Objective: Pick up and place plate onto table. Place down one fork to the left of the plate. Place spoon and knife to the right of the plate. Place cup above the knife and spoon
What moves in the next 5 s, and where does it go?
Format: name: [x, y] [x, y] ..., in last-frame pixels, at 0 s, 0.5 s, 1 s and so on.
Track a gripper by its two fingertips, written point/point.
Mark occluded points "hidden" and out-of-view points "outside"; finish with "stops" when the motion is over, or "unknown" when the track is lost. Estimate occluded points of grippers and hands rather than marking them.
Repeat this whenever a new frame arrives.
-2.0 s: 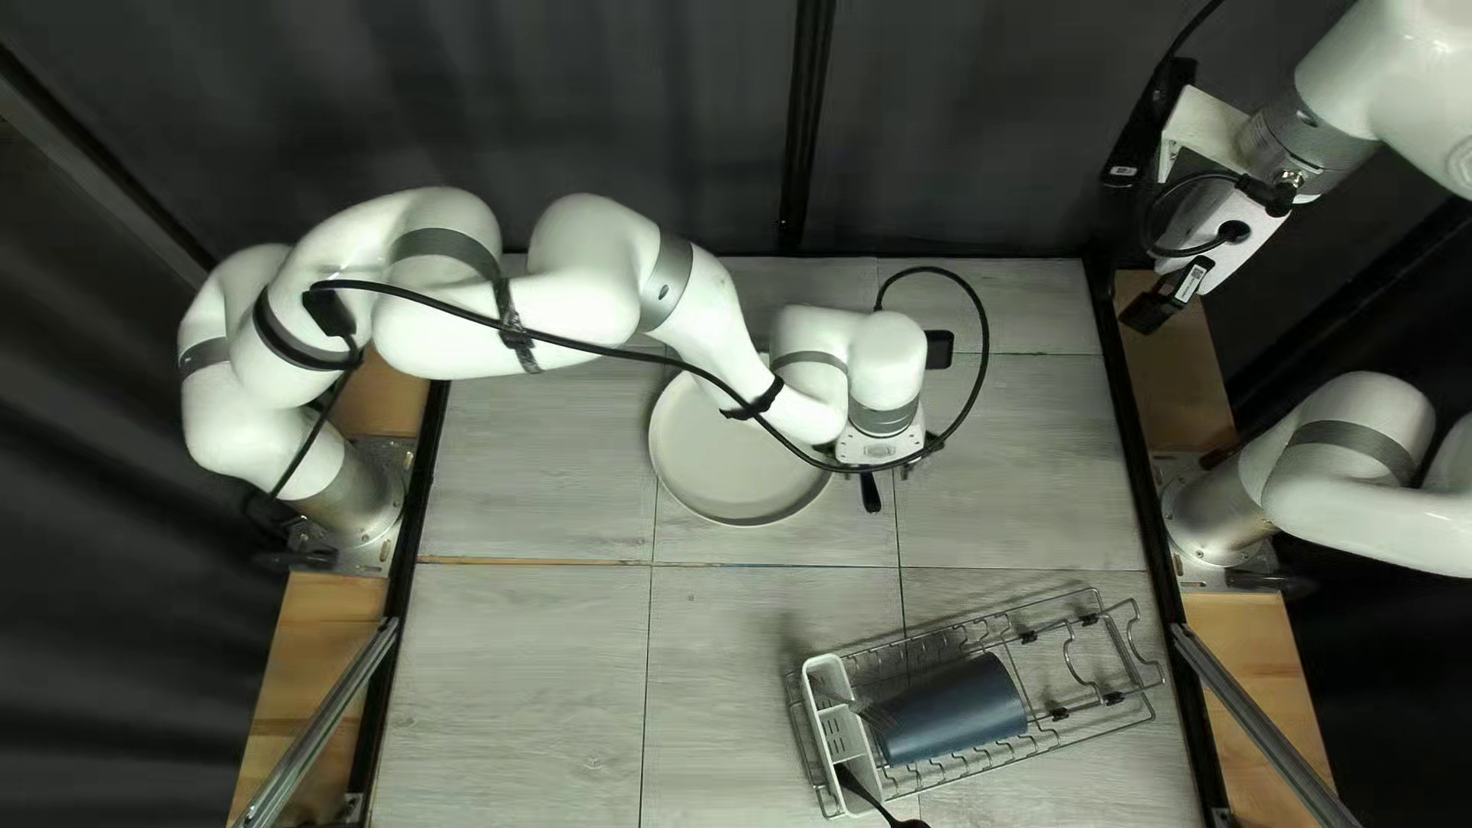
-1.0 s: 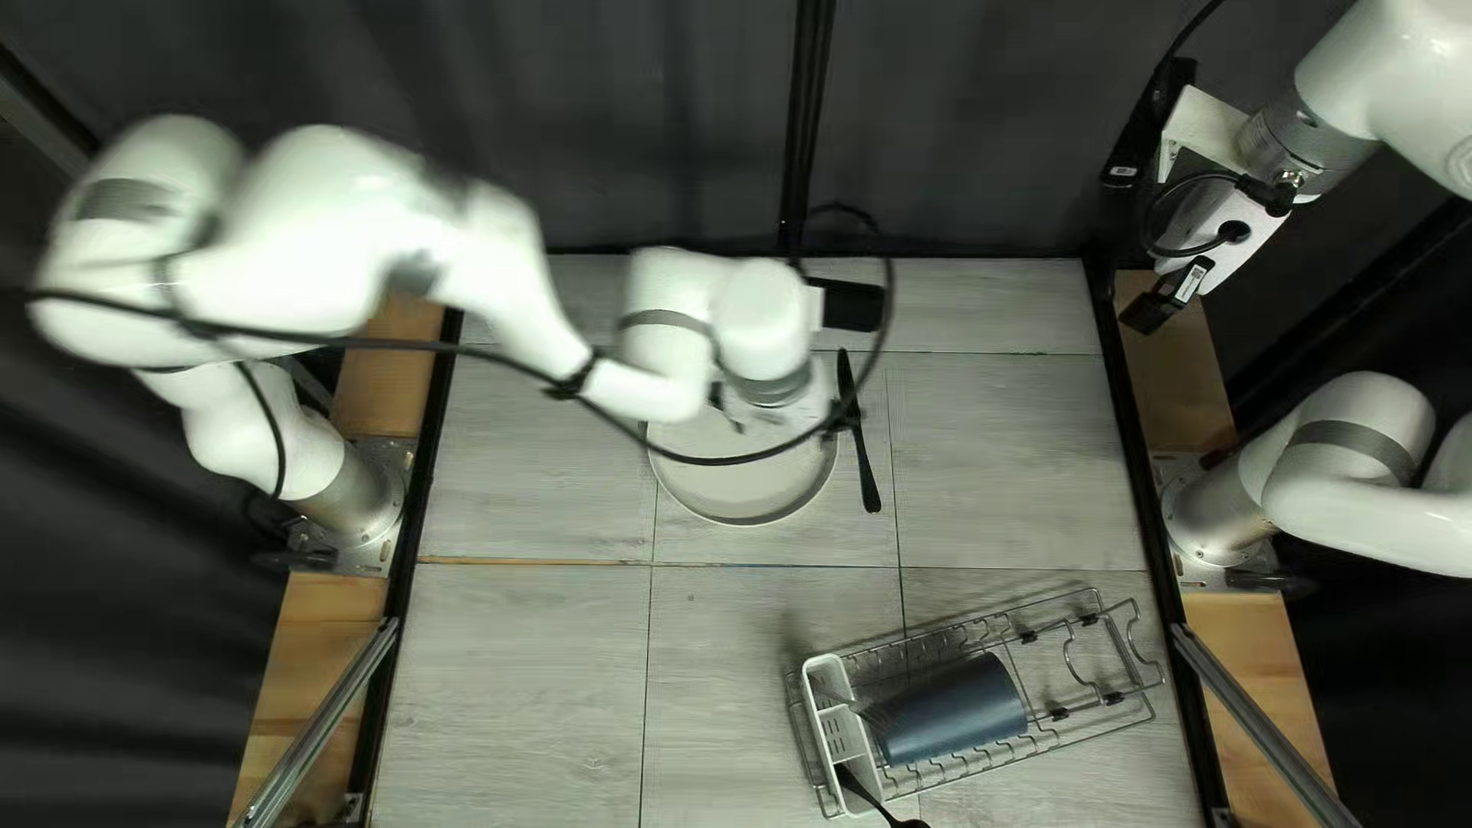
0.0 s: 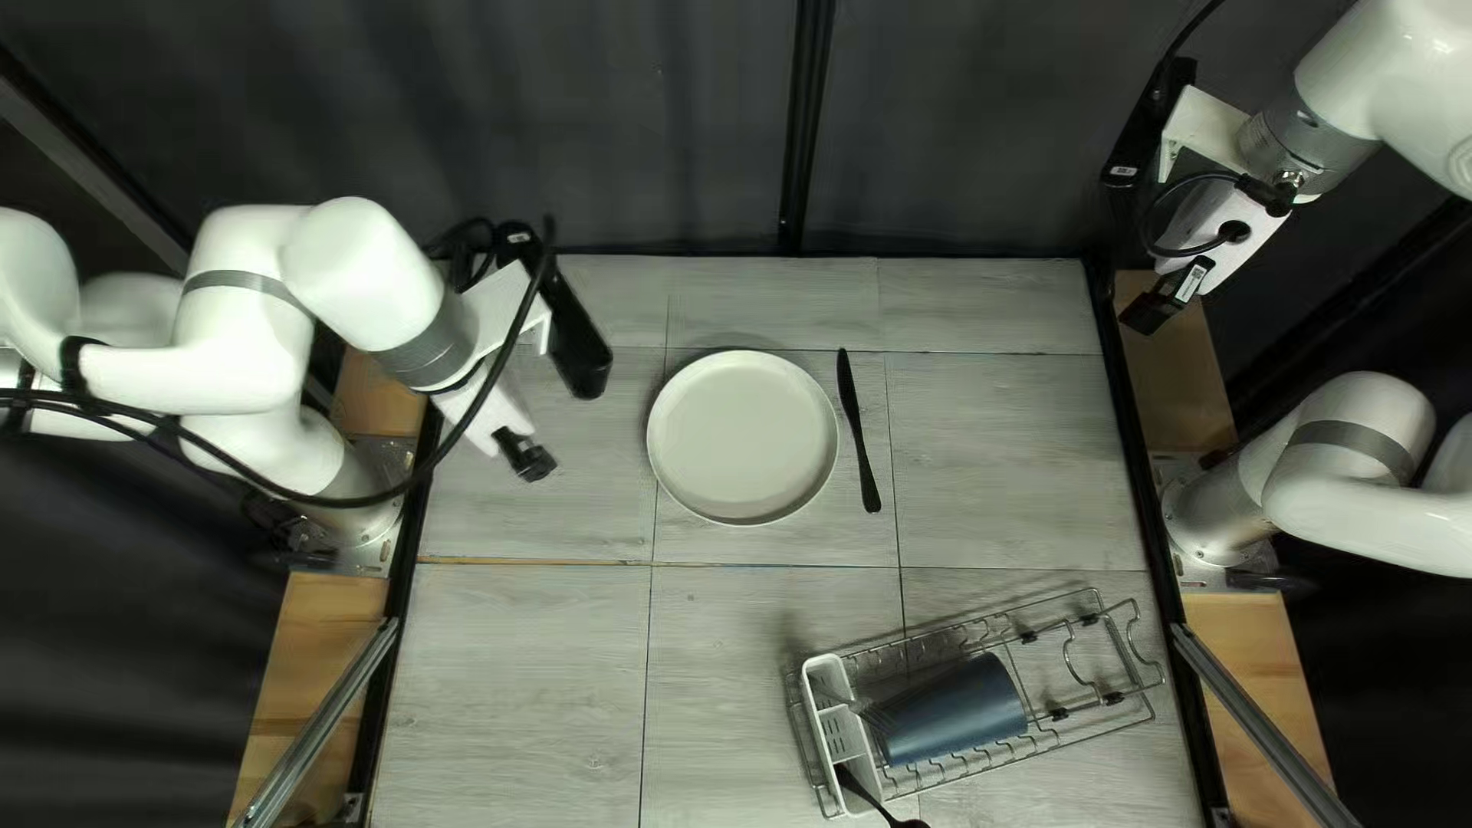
robot's right gripper: [1137, 317]/[1164, 253] [1137, 317]/[1164, 253] [1075, 429]/[1109, 356] [1010, 566]/[1034, 478] [980, 648]/[978, 550] [968, 678]/[948, 580] [944, 734]/[921, 635] [921, 750]/[893, 658] [896, 755]/[869, 679] [873, 710]/[873, 710] [891, 660]/[891, 660]

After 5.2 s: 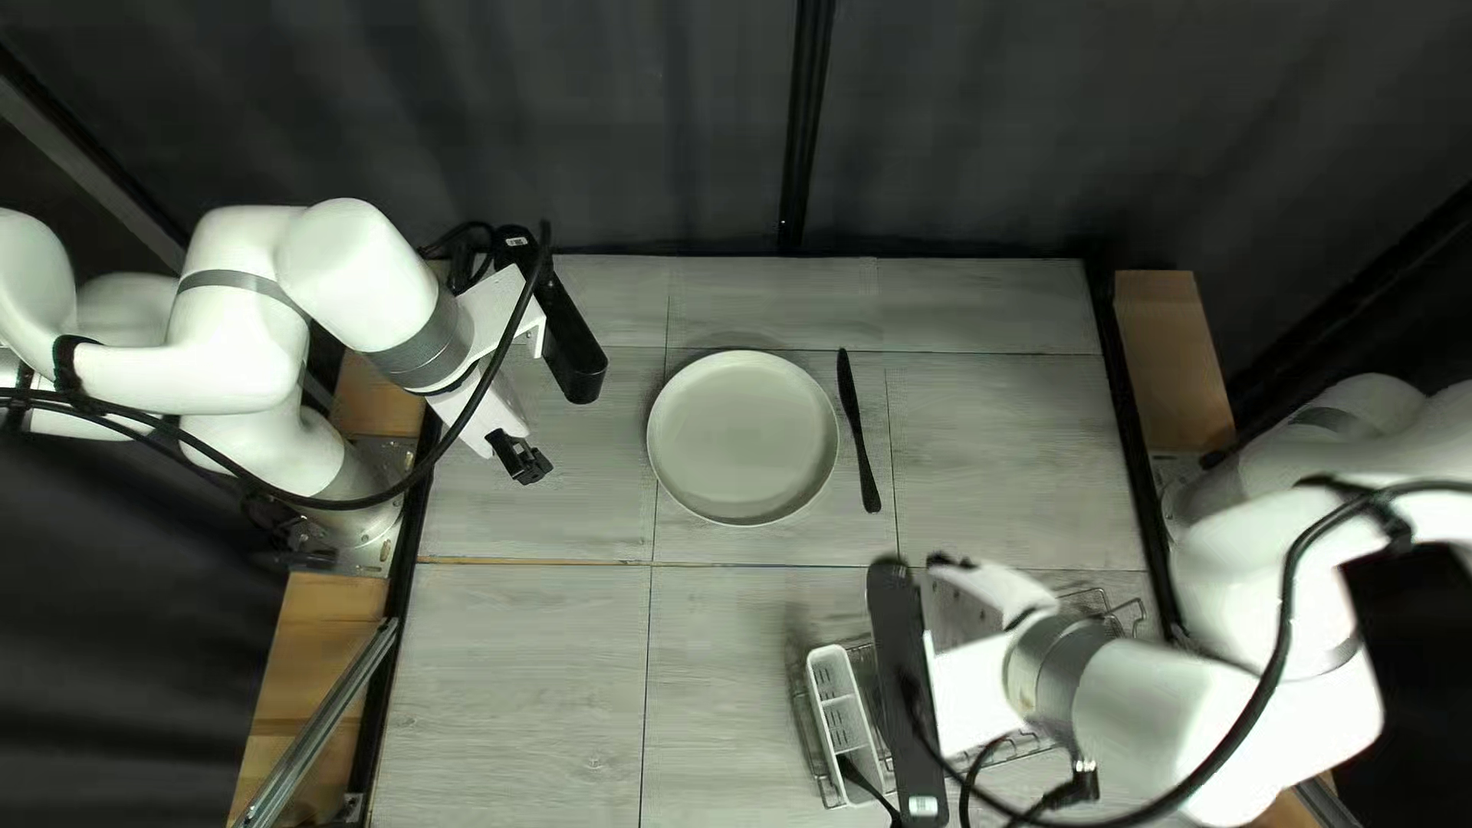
silver fork: hidden hidden [876, 474] [848, 435] [806, 373] [796, 357] stops
robot's left gripper: [498, 402]/[532, 473] [498, 402]/[532, 473] [498, 402]/[532, 473] [498, 402]/[532, 473] [498, 402]/[532, 473] [498, 402]/[532, 473] [445, 384]/[481, 461] [446, 384]/[480, 463] [464, 395]/[498, 477] [582, 396]/[613, 479] [688, 367]/[715, 450]
robot's right gripper: [904, 600]/[904, 600] [926, 501]/[926, 501] [924, 399]/[924, 399] [909, 383]/[909, 383] [868, 321]/[868, 321] stops

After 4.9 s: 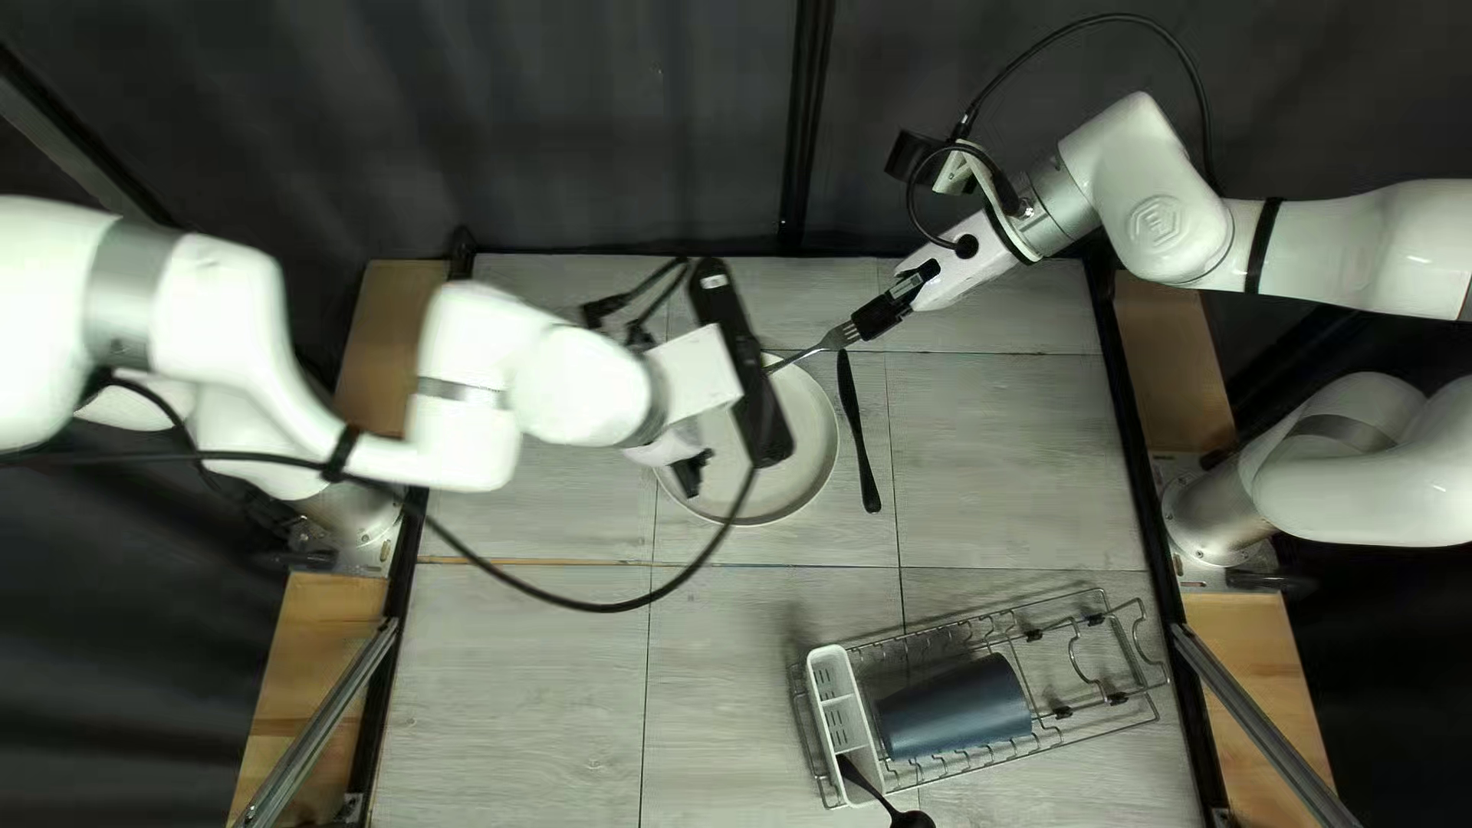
silver fork: [796, 357] hidden hidden hidden hidden [725, 400] [660, 435] hidden [586, 414] [592, 409] [599, 422]
robot's left gripper: [663, 376]/[692, 458] [740, 358]/[764, 440] [768, 338]/[790, 418] [786, 376]/[786, 376] [782, 379]/[782, 379] [681, 416]/[681, 416] [637, 445]/[637, 445] [618, 455]/[618, 455] [590, 436]/[590, 436] [590, 429]/[590, 429] [595, 449]/[595, 449]

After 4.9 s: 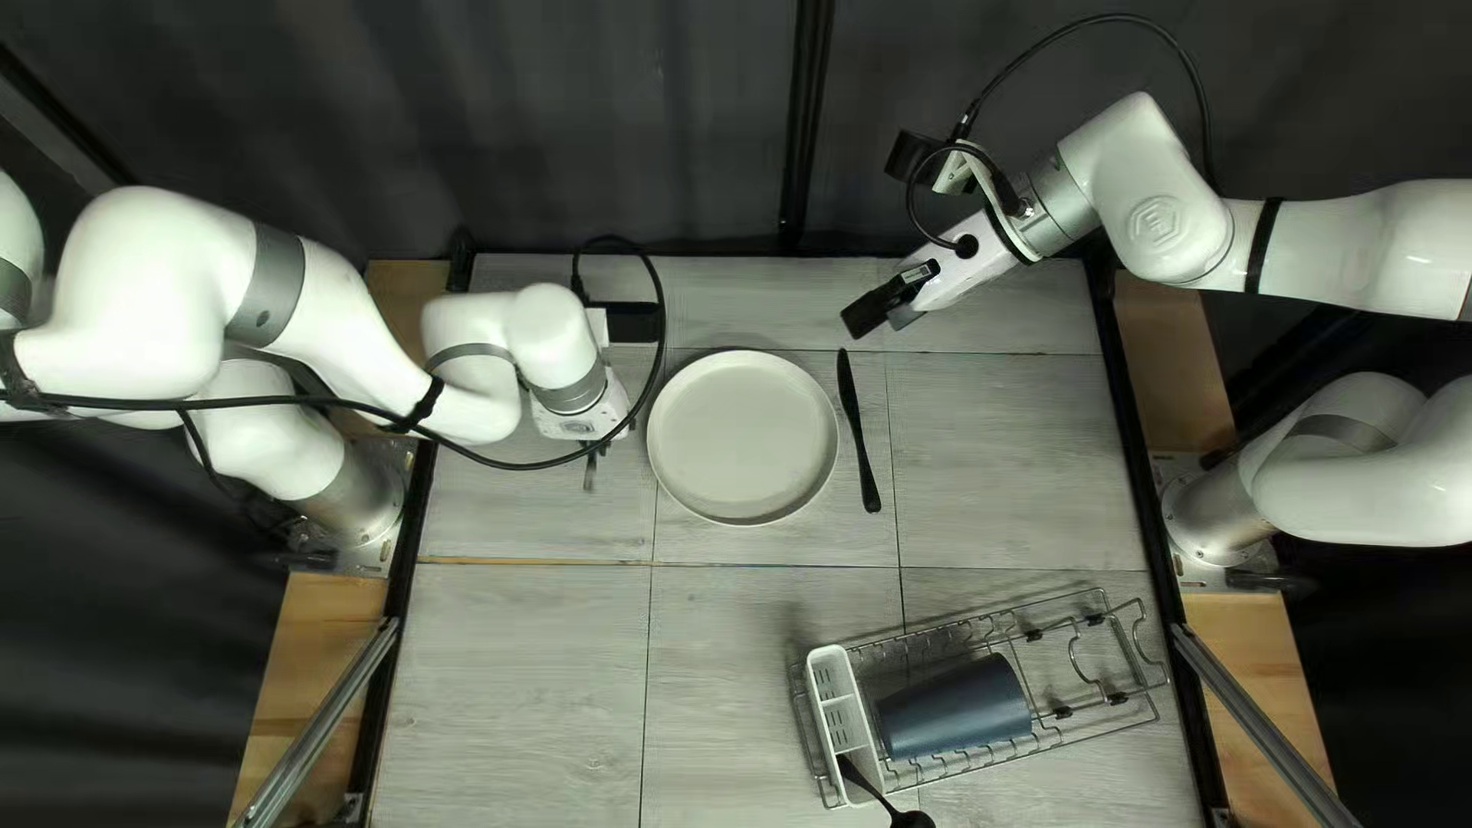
robot's left gripper: [595, 445]/[595, 445] [602, 454]/[602, 454] [576, 453]/[640, 453] [562, 430]/[634, 431] [553, 419]/[630, 437] [503, 356]/[570, 401] [487, 344]/[547, 399] [481, 347]/[535, 408] stops
robot's right gripper: [857, 322]/[894, 315] [857, 322]/[894, 315] [857, 322]/[894, 315] [857, 322]/[894, 315] [857, 322]/[894, 315] [857, 322]/[894, 315] [857, 322]/[894, 315] [857, 322]/[894, 315] [937, 421]/[976, 380] [962, 495]/[997, 432] [962, 497]/[996, 433]

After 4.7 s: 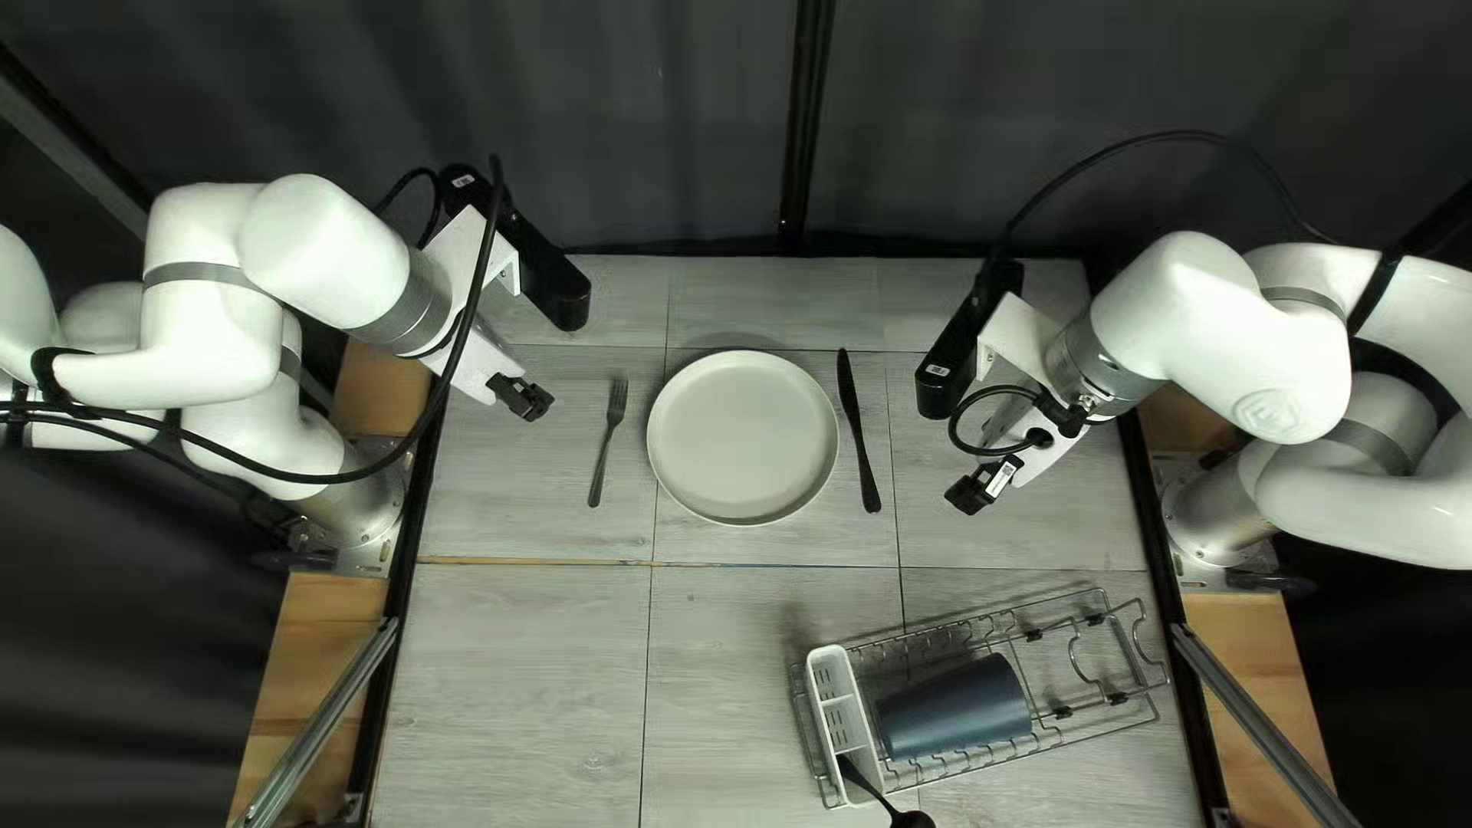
black spoon: [883, 798] [883, 798] [883, 798] [883, 798] [883, 798] [883, 798] [882, 798] [879, 787] [888, 755] [904, 717] [914, 662]
wire dish rack with white caddy: [980, 692] [980, 692] [980, 692] [980, 692] [980, 692] [980, 692] [980, 692] [978, 681] [977, 671] stops
dark blue cup: [954, 708] [954, 708] [954, 708] [954, 708] [954, 708] [954, 708] [954, 708] [950, 696] [945, 679] [940, 664] [936, 653]
robot's right gripper: [962, 495]/[997, 432] [962, 540]/[993, 463] [1002, 758]/[1024, 648] outside/[957, 805] outside/[940, 792] outside outside/[912, 826] outside outside [994, 767]/[994, 767] [996, 749]/[996, 749]

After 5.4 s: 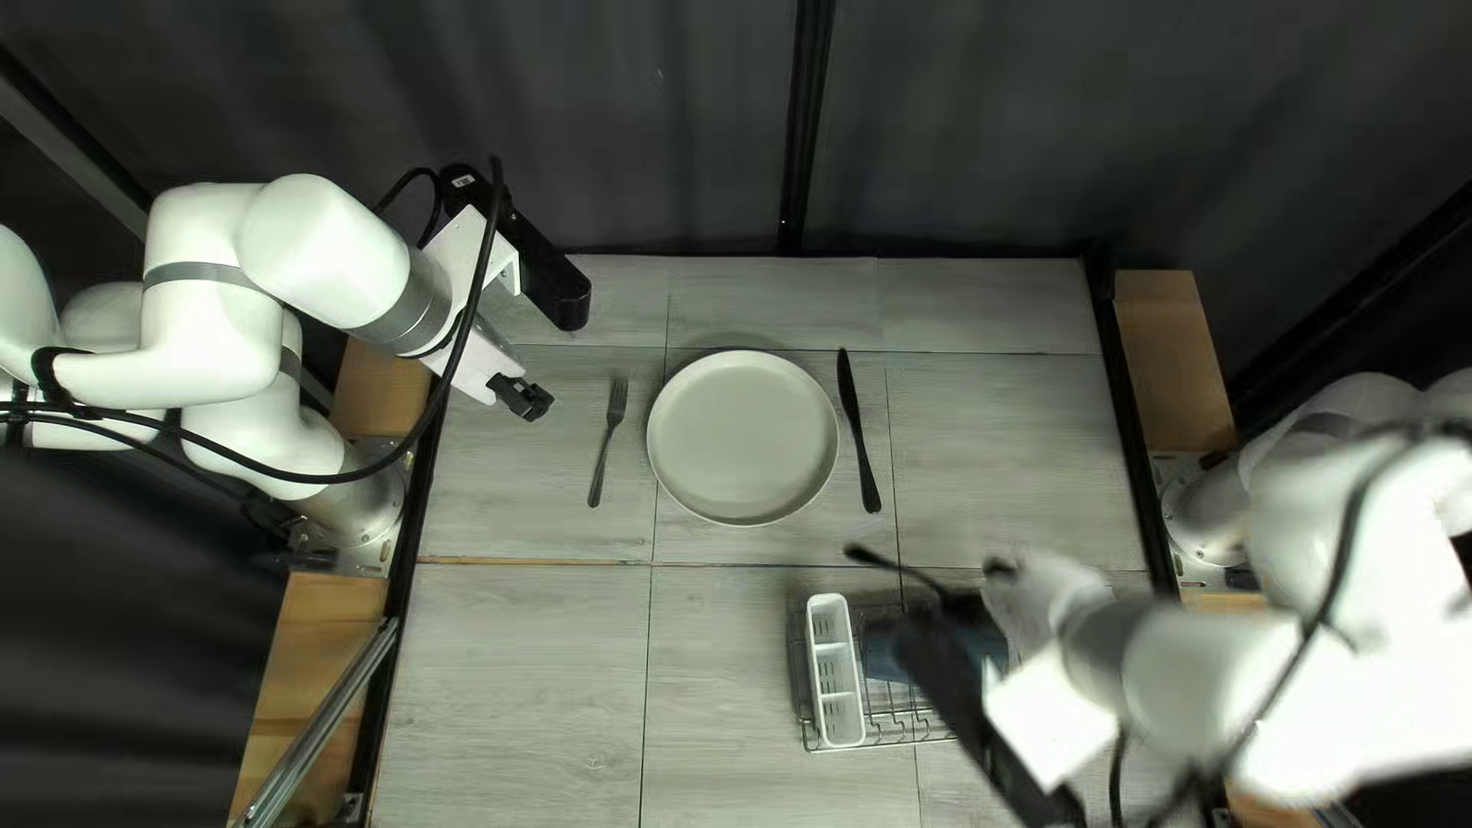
black spoon: [911, 577] [862, 500] [860, 497] [857, 477] [857, 444] [867, 429] stops
robot's left gripper: [481, 347]/[535, 408] [481, 347]/[535, 408] [481, 347]/[535, 408] [481, 347]/[535, 408] [481, 347]/[535, 408] [493, 343]/[546, 403] [643, 372]/[672, 452] [735, 398]/[737, 484] [781, 374]/[769, 452] [822, 402]/[806, 474] [831, 409]/[812, 478]
robot's right gripper: [998, 608]/[998, 608] [951, 496]/[951, 496] [951, 495]/[951, 495] [951, 495]/[951, 495] [962, 410]/[962, 410] [959, 390]/[959, 390] stops

